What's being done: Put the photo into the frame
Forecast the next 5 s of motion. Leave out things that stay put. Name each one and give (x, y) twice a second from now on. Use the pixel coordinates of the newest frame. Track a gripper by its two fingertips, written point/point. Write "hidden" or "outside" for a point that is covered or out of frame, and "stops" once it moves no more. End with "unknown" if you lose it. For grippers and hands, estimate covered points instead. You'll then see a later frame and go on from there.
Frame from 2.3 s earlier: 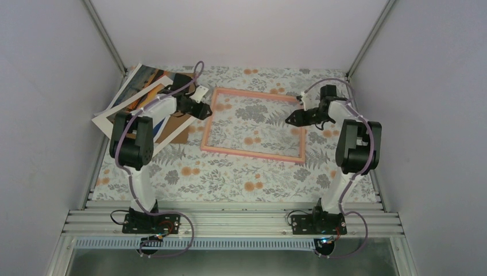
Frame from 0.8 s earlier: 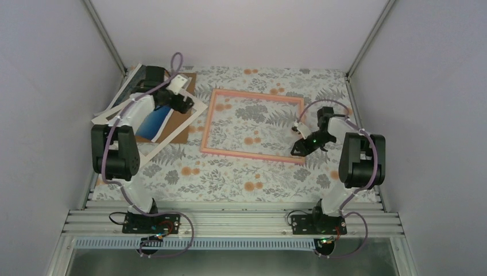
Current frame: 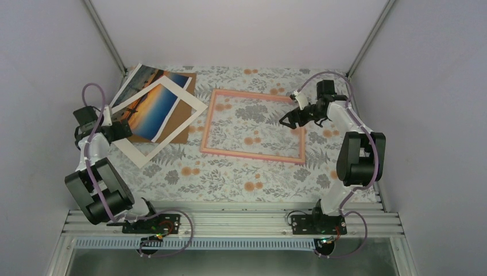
white mat border: (151, 117) (151, 117) (152, 116) (149, 102) (150, 69) (172, 62) (194, 92) (198, 95) (196, 100) stops
robot's left gripper: (105, 133)/(128, 126) (98, 140)/(120, 129) (110, 139)/(123, 130) (113, 119)/(114, 119) (119, 54)/(120, 54) (197, 49)/(198, 49) (231, 84)/(232, 84) (232, 82)/(244, 82) (170, 74)/(182, 72) (166, 78)/(179, 77) (164, 82)/(178, 81)
robot's right gripper: (280, 122)/(291, 115) (280, 118)/(291, 110) (281, 117)/(293, 109) (282, 114)/(294, 107) (278, 90)/(292, 84) (267, 93)/(278, 90) (270, 102)/(279, 106) (258, 99)/(264, 106) (247, 99)/(253, 104) (236, 101)/(241, 107) (230, 105)/(234, 110)

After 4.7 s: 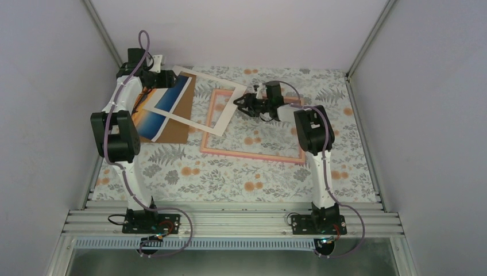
white mat border: (196, 100) (196, 99) (209, 102) (228, 113) (240, 118) (247, 121) (251, 123) (253, 124) stops
robot's left gripper: (165, 81)/(179, 80) (164, 80)/(178, 79) (162, 77)/(177, 77) (177, 79)/(191, 82) (181, 84)/(195, 88) (182, 94)/(195, 96) (189, 104)/(201, 105) (192, 109)/(203, 111) stops
robot's right gripper: (234, 102)/(238, 108) (231, 107)/(232, 108) (238, 104)/(238, 104) (271, 113)/(271, 114) (280, 121)/(280, 121) (290, 124)/(291, 124) (295, 124)/(295, 124) (299, 122)/(299, 122) (298, 125)/(298, 125) (297, 131)/(297, 131) (295, 129)/(299, 127)

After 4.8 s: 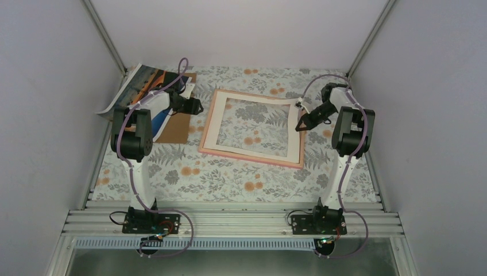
sunset photo print: (148, 101) (148, 101) (148, 101) (148, 101) (148, 101) (149, 98) (178, 74) (236, 59) (263, 92) (271, 127) (265, 125)
robot's left gripper: (192, 108)/(203, 110) (192, 101)/(204, 105) (192, 89)/(207, 95) (148, 100)/(166, 115) (135, 118)/(139, 139) (142, 124)/(142, 133) (150, 71)/(151, 72) (232, 62)/(232, 63) (254, 70)/(254, 70) (238, 104)/(238, 104) (230, 101)/(230, 101)
robot's right gripper: (297, 131)/(297, 130) (298, 128)/(305, 125) (297, 120)/(304, 117) (285, 105)/(294, 100) (282, 106)/(291, 100) (283, 105)/(292, 100) (282, 93)/(294, 85) (318, 83)/(337, 83) (349, 99)/(369, 105) (343, 106)/(360, 113) (326, 124)/(338, 130)

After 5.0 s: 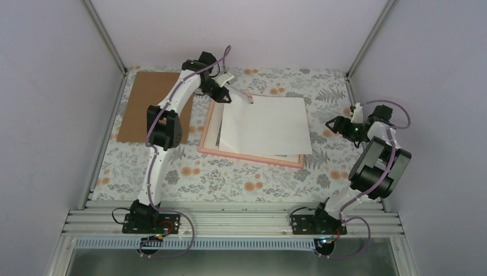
pink wooden picture frame: (254, 127) (255, 128) (256, 130) (256, 130) (257, 130) (257, 130) (257, 130) (257, 130) (267, 131) (276, 131) (276, 131)
sunset photo print: (265, 125) (260, 126) (261, 129) (256, 129) (257, 130) (257, 130) (257, 130) (257, 130) (267, 131) (276, 131) (276, 131)
robot's left gripper: (230, 102)/(230, 102) (228, 96)/(228, 96) (228, 100)/(228, 100) (225, 101)/(225, 101) (219, 103)/(225, 108) (206, 98)/(217, 111) (192, 105)/(207, 121) (180, 110)/(195, 122) (200, 120)/(210, 132) (192, 102)/(208, 115) (129, 109)/(150, 110)
robot's right gripper: (326, 124)/(338, 130) (314, 126)/(325, 130) (310, 127)/(320, 130) (307, 125)/(316, 127) (306, 124)/(315, 126) (299, 122)/(309, 123) (287, 122)/(298, 120) (269, 116)/(281, 109) (275, 111)/(291, 102) (277, 87)/(294, 79) (226, 99)/(238, 98)

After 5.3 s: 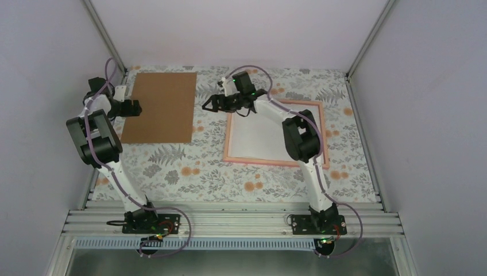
brown backing board: (161, 108) (162, 108) (167, 109) (171, 110) (183, 107) (192, 108) (197, 109) (201, 110) stops
robot's left gripper: (121, 111)/(141, 110) (127, 119)/(145, 117) (137, 126)/(154, 126) (140, 127)/(156, 127) (154, 127)/(169, 128) (163, 126)/(177, 128) (165, 125)/(179, 128) (168, 125)/(182, 127) stops
robot's right gripper: (204, 107)/(216, 108) (194, 116)/(208, 120) (192, 116)/(206, 121) (197, 115)/(206, 119) (209, 108)/(218, 111) (221, 116)/(230, 119) (223, 117)/(232, 120) (227, 119)/(236, 122) (230, 117)/(239, 119) (234, 124)/(242, 127) (234, 124)/(238, 127)

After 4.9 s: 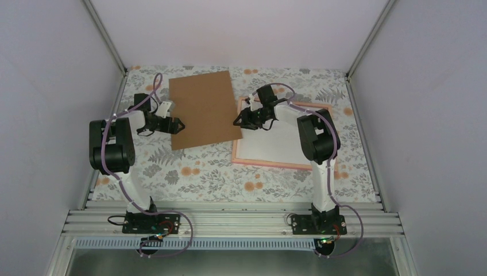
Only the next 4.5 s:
pink wooden picture frame: (284, 133) (284, 133) (284, 133) (284, 133) (284, 133) (283, 133) (282, 133) (279, 132) (264, 129) (260, 129)
sunset photo print: (284, 133) (284, 133) (284, 133) (284, 133) (284, 133) (283, 133) (282, 133) (279, 132) (264, 129) (260, 129)
brown backing board: (203, 110) (198, 107) (195, 102) (194, 100) (188, 86) (201, 86) (220, 92) (236, 98) (243, 113) (249, 120)
robot's left gripper: (171, 125)/(185, 128) (167, 126)/(182, 128) (181, 108)/(197, 128) (196, 117)/(204, 134) (195, 100)/(195, 100) (182, 53)/(183, 54) (194, 64)/(194, 64) (193, 90)/(193, 90) (199, 104)/(199, 103) (209, 107)/(209, 107)
robot's right gripper: (233, 124)/(239, 126) (233, 119)/(233, 119) (229, 108)/(229, 108) (229, 109)/(229, 109) (235, 90)/(240, 99) (301, 75)/(314, 80) (340, 120)/(354, 131) (318, 129)/(329, 140) (301, 127)/(311, 135) (306, 126)/(314, 134)

